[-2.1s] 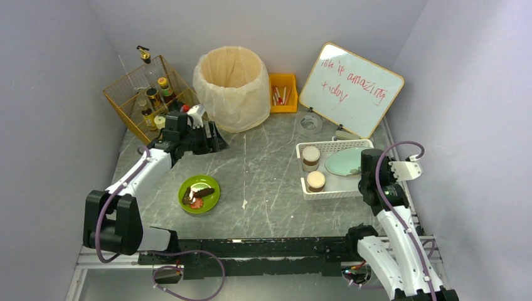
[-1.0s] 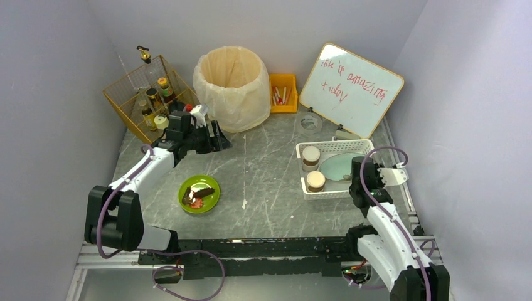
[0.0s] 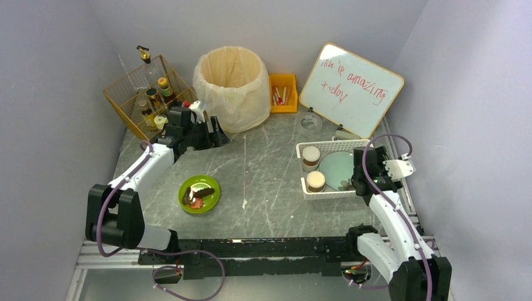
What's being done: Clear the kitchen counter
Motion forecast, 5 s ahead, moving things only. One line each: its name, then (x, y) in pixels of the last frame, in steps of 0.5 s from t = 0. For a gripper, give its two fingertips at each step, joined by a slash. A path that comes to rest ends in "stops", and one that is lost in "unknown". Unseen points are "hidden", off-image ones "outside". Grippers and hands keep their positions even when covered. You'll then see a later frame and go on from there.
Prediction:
lime green plate: (199, 194) (199, 194) (199, 194) (199, 194) (199, 194) (208, 190) (232, 178) (245, 173) stops
dark sausage-shaped food: (204, 192) (204, 192) (204, 192) (204, 192) (204, 192) (212, 188) (237, 178) (249, 174) stops
brown food piece: (187, 196) (187, 196) (187, 196) (187, 196) (187, 196) (196, 191) (221, 176) (234, 169) (236, 169) stops
red-orange food piece: (196, 203) (196, 203) (196, 203) (196, 203) (196, 203) (204, 198) (227, 185) (238, 180) stops
robot's left gripper: (213, 144)/(229, 141) (190, 151)/(212, 145) (173, 173)/(194, 160) (174, 190)/(193, 177) (177, 194)/(190, 184) (176, 193)/(191, 183) (188, 184)/(203, 174) (217, 179)/(227, 175) (222, 185)/(230, 182) (229, 180)/(230, 179) (230, 178)/(230, 178)
robot's right gripper: (371, 158)/(382, 181) (331, 132)/(351, 142) (252, 155)/(269, 151) (225, 184)/(235, 182) (212, 181)/(218, 181) (214, 182)/(215, 182) (248, 173)/(249, 173) (263, 169)/(264, 169) stops

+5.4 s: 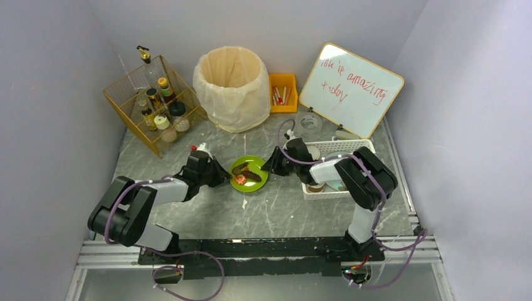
lime green plate: (249, 174) (252, 170) (262, 155) (280, 124) (288, 87) (278, 66) (263, 53) (249, 50) (266, 55) (283, 61) (308, 83)
dark sausage-shaped food: (252, 175) (255, 173) (262, 159) (278, 128) (285, 92) (275, 71) (260, 58) (244, 62) hidden hidden hidden
brown food piece: (240, 168) (244, 164) (255, 148) (276, 114) (286, 77) (277, 57) (261, 45) (243, 47) hidden hidden hidden
red-orange food piece: (241, 179) (243, 175) (251, 159) (268, 124) (276, 85) (267, 65) (253, 53) (244, 52) hidden hidden hidden
robot's left gripper: (231, 177)/(231, 177) (231, 176)/(232, 176) (217, 159)/(228, 155) (209, 151)/(220, 148) (209, 157)/(222, 155) (201, 155)/(222, 152) (195, 154)/(219, 152) (196, 155)/(219, 153) (196, 158)/(219, 155) (198, 157)/(221, 155) (203, 155)/(225, 153)
robot's right gripper: (261, 169)/(264, 169) (258, 168)/(260, 169) (270, 157)/(272, 158) (293, 125)/(294, 127) (305, 92)/(306, 93) (291, 67)/(291, 69) (274, 53)/(275, 54) (260, 49)/(261, 50) (237, 48)/(239, 48) (265, 54)/(267, 54) (341, 89)/(343, 90)

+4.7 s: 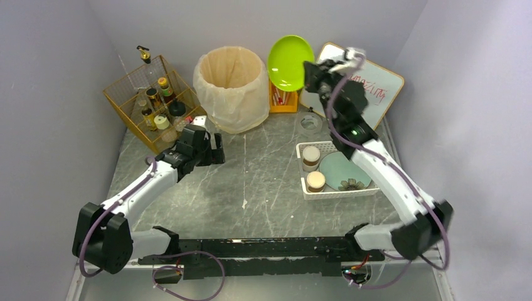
lime green plate: (291, 63) (318, 102) (338, 142) (343, 162) (343, 163) stops
robot's left gripper: (201, 158)/(224, 156) (206, 151)/(229, 149) (207, 151)/(229, 149) (207, 151)/(229, 149) (208, 153)/(230, 151) (208, 153)/(230, 152) (208, 153)/(230, 152) (209, 153)/(231, 152) (209, 145)/(231, 144) (199, 132)/(223, 130) (182, 117)/(208, 114)
robot's right gripper: (306, 62)/(308, 62) (358, 118)/(360, 119) (363, 151)/(364, 153) (356, 165)/(357, 167) (354, 166)/(355, 168) (353, 166)/(358, 174) (352, 160)/(363, 176) (359, 155)/(374, 175) (359, 126)/(376, 143) (323, 117)/(343, 126) (311, 116)/(335, 122)

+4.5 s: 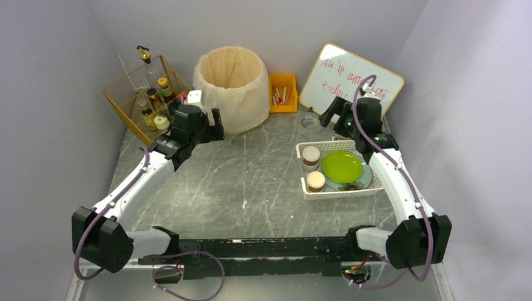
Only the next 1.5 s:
robot's left gripper: (199, 131)/(222, 128) (181, 117)/(207, 113) (148, 111)/(177, 101) (140, 111)/(170, 100)
robot's right gripper: (321, 117)/(342, 126) (312, 116)/(336, 122) (327, 100)/(352, 108) (322, 96)/(348, 101)

